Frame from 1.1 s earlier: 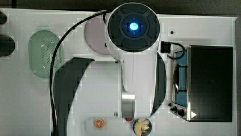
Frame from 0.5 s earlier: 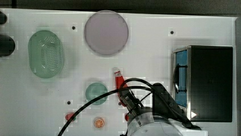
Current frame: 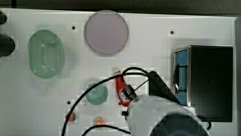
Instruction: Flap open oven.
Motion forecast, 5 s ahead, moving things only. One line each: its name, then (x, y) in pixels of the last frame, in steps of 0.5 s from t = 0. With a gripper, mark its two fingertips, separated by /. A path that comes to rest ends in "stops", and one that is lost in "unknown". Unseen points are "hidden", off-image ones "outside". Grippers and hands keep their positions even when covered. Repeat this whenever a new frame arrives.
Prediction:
blue oven door with black handle: (181, 78) (181, 78) (181, 78) (181, 78) (181, 78) (181, 78) (180, 78) (176, 78) (171, 78) (167, 78) (161, 77)
gripper: (140, 108)/(134, 99) (146, 103)/(140, 96) (170, 95)/(163, 91) (186, 87)/(179, 85) (188, 82)/(182, 81) (188, 79)/(181, 78) (186, 80)/(180, 79) (185, 79)/(179, 79) (175, 78)/(169, 78) (157, 76)/(152, 77) (148, 82)/(144, 83)

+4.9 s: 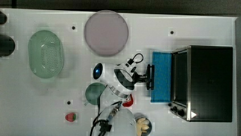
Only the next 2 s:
gripper: (149, 80)/(145, 81) (147, 81)/(143, 82) (144, 81)/(140, 80) (131, 72)/(127, 67) (139, 70)/(133, 63)

